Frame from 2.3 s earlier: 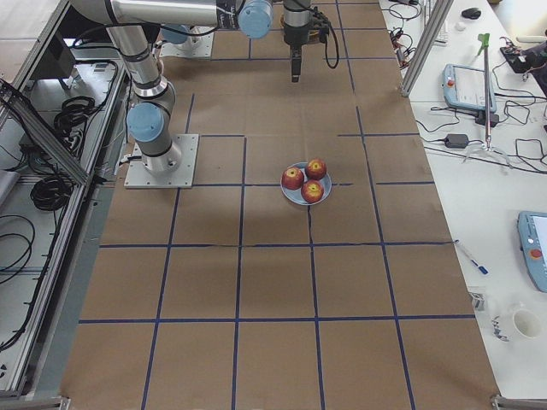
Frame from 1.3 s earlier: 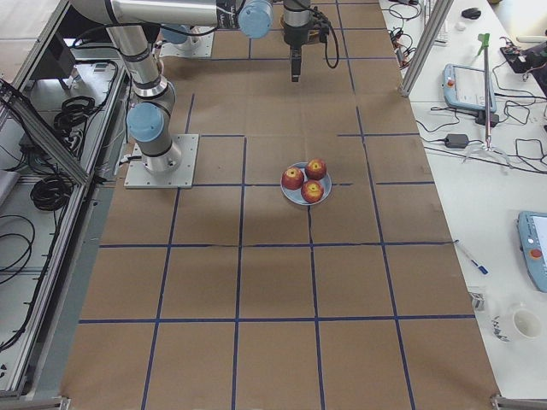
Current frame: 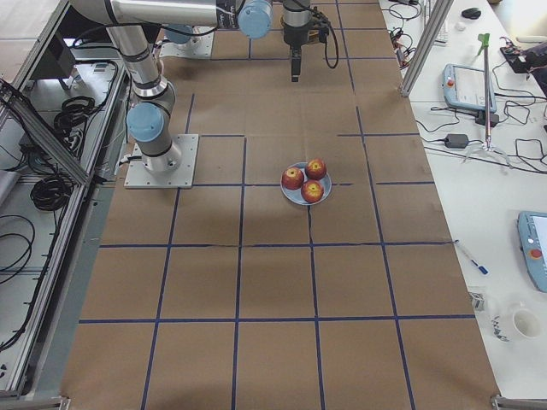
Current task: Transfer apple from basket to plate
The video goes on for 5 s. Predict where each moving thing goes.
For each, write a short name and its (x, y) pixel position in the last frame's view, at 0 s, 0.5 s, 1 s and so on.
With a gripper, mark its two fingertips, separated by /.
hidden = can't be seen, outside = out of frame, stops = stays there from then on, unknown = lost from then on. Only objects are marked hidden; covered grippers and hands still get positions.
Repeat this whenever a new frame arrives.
robot's left gripper: outside/(283, 5) (301, 3)/(296, 12) (306, 9)/(301, 18) (307, 12)/(302, 21) (308, 20)/(303, 28) (307, 24)/(302, 32) (305, 26)/(302, 32) (305, 19)/(304, 25) (293, 39)/(295, 47) (288, 75)/(292, 83) (289, 85)/(292, 93)

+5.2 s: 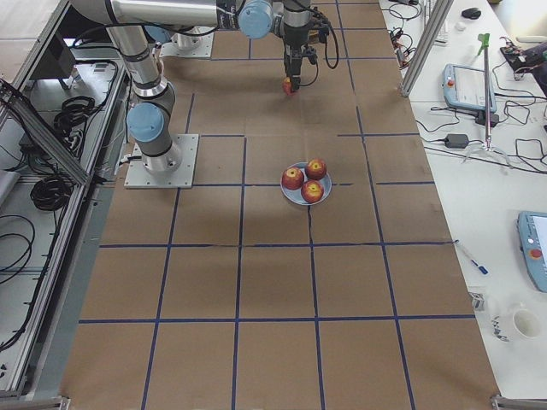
robot's left gripper: (289, 86)/(292, 93) (289, 86)/(293, 94) (290, 80)/(295, 93) (291, 61)/(295, 74) (283, 14)/(281, 25) outside/(267, 6) outside/(264, 9) outside/(269, 10) stops
robot's right gripper: (295, 65)/(295, 82) (295, 65)/(295, 82) (295, 65)/(295, 82) (295, 65)/(295, 82) (294, 65)/(295, 82) (297, 60)/(298, 76) (301, 63)/(301, 77) (300, 74)/(300, 87) (295, 84)/(295, 97) stops

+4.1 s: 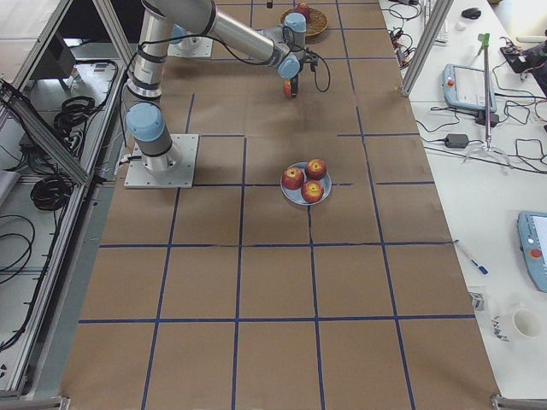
red-yellow apple: (291, 88) (293, 85) (295, 83) (302, 90) (309, 105) (307, 131) (305, 157) (306, 169) stops
robot's right gripper: (294, 84)/(294, 98) (291, 87)/(291, 99) (294, 86)/(294, 95) (302, 82)/(302, 92) (311, 107)/(312, 118) (307, 146)/(311, 159) (301, 161)/(305, 175) (304, 168)/(308, 181) (306, 167)/(310, 182) (307, 157)/(312, 176) (304, 122)/(308, 142)

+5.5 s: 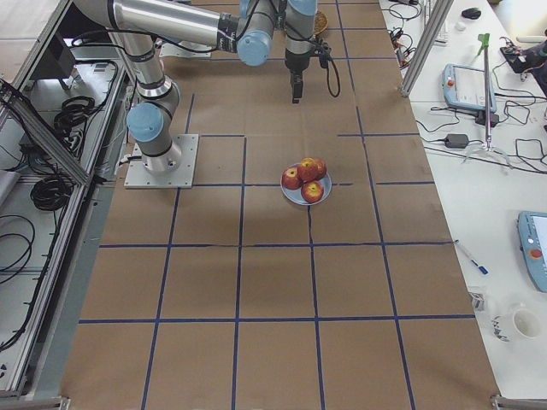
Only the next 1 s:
robot's right gripper: (294, 85)/(296, 103) (284, 71)/(285, 89) (287, 66)/(288, 83)

